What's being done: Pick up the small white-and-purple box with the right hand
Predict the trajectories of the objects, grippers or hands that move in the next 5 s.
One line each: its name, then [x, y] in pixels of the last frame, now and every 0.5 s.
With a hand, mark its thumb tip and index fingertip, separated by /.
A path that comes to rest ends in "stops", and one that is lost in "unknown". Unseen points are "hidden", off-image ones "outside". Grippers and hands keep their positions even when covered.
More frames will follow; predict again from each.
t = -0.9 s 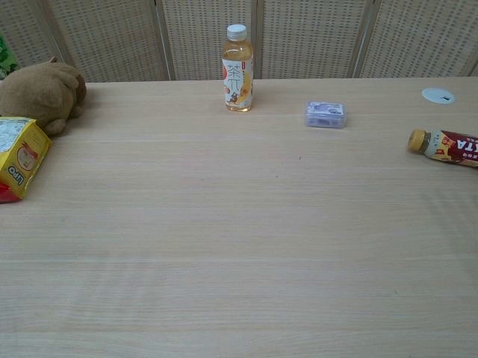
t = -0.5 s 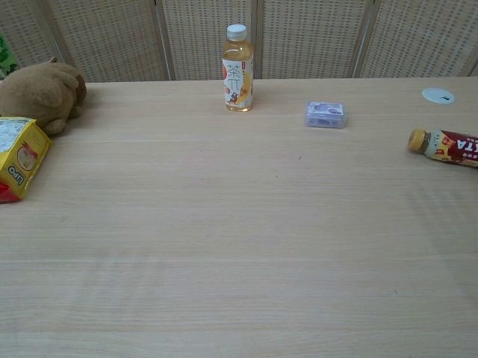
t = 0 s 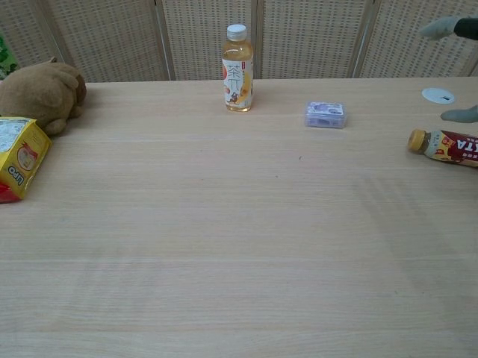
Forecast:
small white-and-purple box: [326, 115] [326, 115] [326, 115] [326, 115] [326, 115] [326, 115] [326, 115] [325, 115] [324, 115] [322, 125] [326, 141]
right robot hand: [441, 116]/[420, 32] [383, 133]/[361, 66] [323, 147]/[306, 96] [308, 139]/[295, 95] [310, 133]/[296, 93] [312, 135]/[298, 97] [318, 130]/[301, 92] [320, 135]/[305, 97] [321, 141]/[306, 103] [326, 148]/[304, 110] [337, 156]/[307, 110]

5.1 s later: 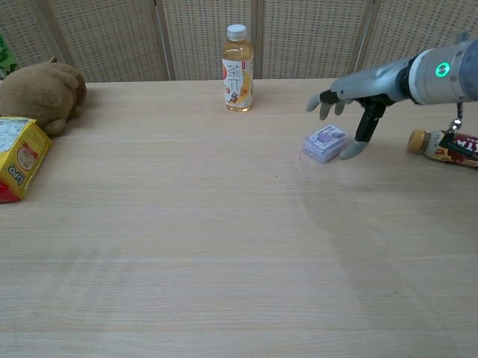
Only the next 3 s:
small white-and-purple box: [327, 144] [327, 144] [327, 144] [329, 145] [331, 141] [328, 110] [325, 78]
right robot hand: [340, 157]/[308, 110] [340, 141]/[302, 96] [333, 154]/[292, 115] [332, 160]/[296, 129] [335, 154]/[304, 134] [334, 125]/[304, 106] [331, 94]/[298, 73]

